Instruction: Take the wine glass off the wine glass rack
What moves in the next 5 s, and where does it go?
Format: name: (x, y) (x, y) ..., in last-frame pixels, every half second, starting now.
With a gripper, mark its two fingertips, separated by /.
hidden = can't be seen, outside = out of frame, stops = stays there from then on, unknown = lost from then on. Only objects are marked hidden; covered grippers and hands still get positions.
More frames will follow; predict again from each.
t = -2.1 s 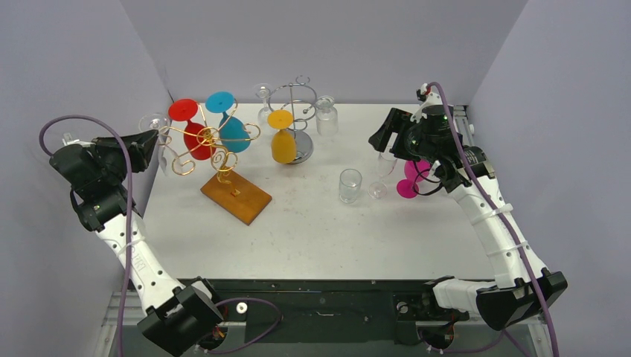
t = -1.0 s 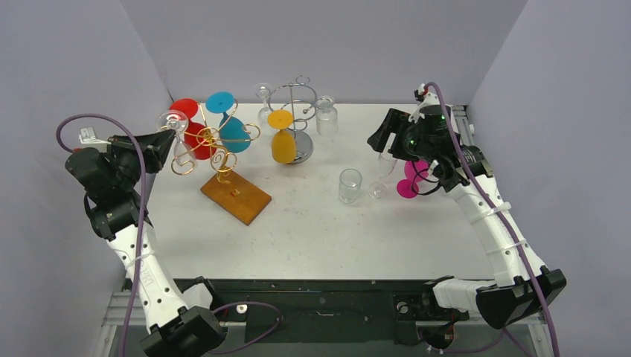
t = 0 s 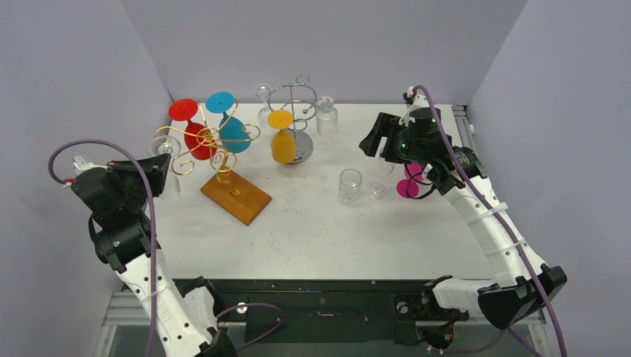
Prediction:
clear champagne flute: (171, 167) (149, 162) (123, 124) (141, 62) (197, 32) (262, 40) (322, 58) (345, 66) (353, 68) stops
robot's left gripper: (167, 156)/(167, 154) (146, 144)/(147, 142) (123, 106)/(123, 104) (140, 51)/(141, 49) (188, 15)/(188, 14) (261, 16)/(261, 15) (319, 43)/(319, 41) (334, 51)/(334, 49) (338, 53)/(338, 51) (339, 55)/(339, 53) (336, 58)/(335, 56)
robot's right gripper: (361, 145)/(384, 149) (361, 145)/(384, 149) (357, 129)/(380, 135) (356, 128)/(379, 134) (356, 124)/(379, 131) (360, 114)/(383, 122) (361, 98)/(373, 108) (370, 92)/(373, 100) (378, 95)/(374, 101) stops

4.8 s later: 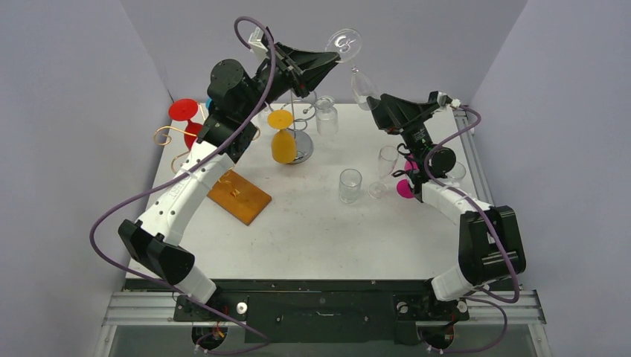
clear champagne flute: (356, 70) (359, 71) (361, 73) (375, 85) (387, 94) (402, 100) (411, 98) (416, 94) (417, 108) (413, 122) (408, 132)
robot's left gripper: (338, 56)/(338, 55) (326, 58)/(325, 56) (320, 56)/(319, 54) (322, 59)/(319, 55) (340, 77)/(334, 65) (343, 95)/(337, 71) (335, 121)/(340, 99) (321, 163)/(341, 156) (300, 192)/(324, 193) (296, 195)/(322, 197) (295, 194)/(321, 197)
robot's right gripper: (382, 94)/(369, 97) (391, 95)/(382, 93) (397, 98)/(394, 96) (402, 108)/(402, 107) (410, 118)/(411, 117) (422, 116)/(423, 117) (427, 108)/(429, 109) (417, 86)/(420, 87) (413, 103)/(416, 104) (411, 117)/(414, 118) (406, 126)/(408, 127)

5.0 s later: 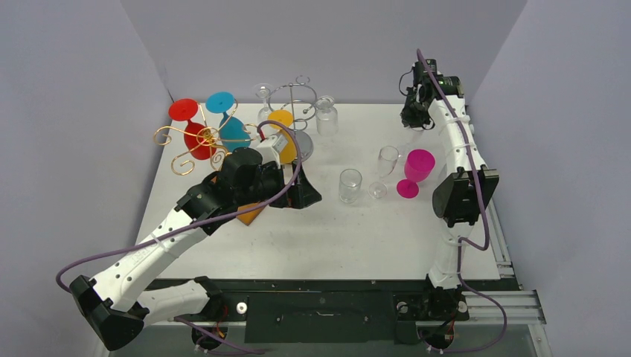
robot's left gripper: (295, 194)/(320, 196) (291, 194)/(316, 195) (291, 192)/(316, 193) (289, 193)/(314, 194) (284, 192)/(310, 191) (269, 169)/(296, 164) (204, 130)/(232, 112) (162, 121)/(183, 96) (159, 120)/(171, 103) (168, 116)/(176, 104) (170, 110)/(173, 105)
robot's right gripper: (405, 126)/(408, 127) (402, 129)/(405, 129) (401, 125)/(410, 127) (400, 121)/(413, 124) (397, 116)/(411, 120) (405, 103)/(421, 109) (411, 99)/(432, 107) (400, 107)/(421, 115) (394, 114)/(416, 121) stops

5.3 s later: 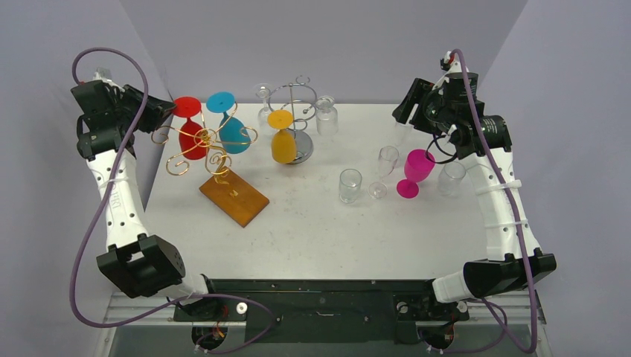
red wine glass: (191, 129) (188, 125) (187, 120) (189, 115) (195, 117) (197, 121) (191, 126) (166, 114) (170, 85) (192, 46) (289, 55)
robot's left gripper: (172, 108)/(174, 105) (179, 105)/(179, 103) (175, 100)/(175, 98) (177, 96)/(177, 94) (183, 98)/(183, 96) (185, 102)/(185, 101) (177, 108)/(177, 107) (160, 107)/(160, 106) (140, 75)/(141, 74) (182, 35)/(183, 34) (278, 38)/(278, 37)

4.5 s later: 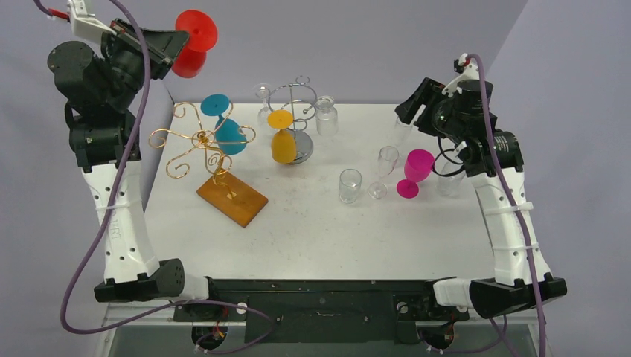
red wine glass: (193, 43) (295, 56) (349, 73) (372, 83) (382, 92) (417, 113) (453, 135) (474, 135) (463, 113) (450, 124) (441, 140)
robot's left gripper: (186, 33)/(186, 32) (282, 39)/(282, 39) (333, 56)/(332, 55) (340, 64)/(339, 63) (331, 68)/(330, 66) (335, 100)/(319, 81) (312, 136)/(317, 124) (293, 174)/(313, 172) (283, 182)/(306, 185) stops
robot's right gripper: (398, 109)/(418, 117) (390, 106)/(410, 116) (387, 98)/(398, 105) (393, 92)/(392, 92) (397, 98)/(393, 96) (400, 106)/(399, 106) (443, 121)/(445, 122) (471, 129)/(473, 131) (457, 103)/(459, 105) (439, 115)/(441, 116) (433, 131)/(435, 132)

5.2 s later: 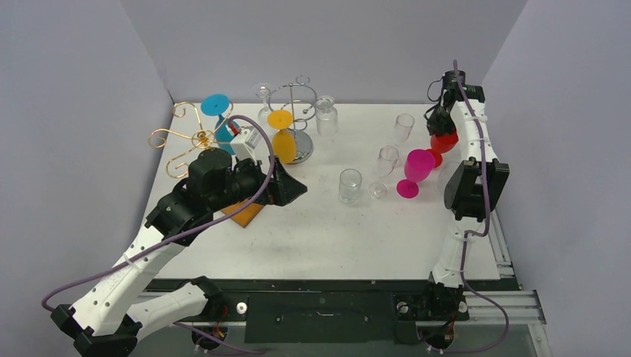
robot's left gripper: (282, 184)/(306, 187) (282, 184)/(307, 187) (283, 183)/(307, 186) (283, 166)/(309, 168) (236, 117)/(266, 108) (184, 111)/(203, 91) (194, 114)/(206, 99) (200, 113)/(208, 100) (206, 112)/(210, 104) (207, 108)/(209, 105) (208, 104)/(209, 103)
robot's right gripper: (431, 135)/(434, 137) (430, 137)/(434, 138) (429, 135)/(438, 139) (439, 119)/(455, 127) (442, 113)/(465, 128) (419, 116)/(442, 130) stops

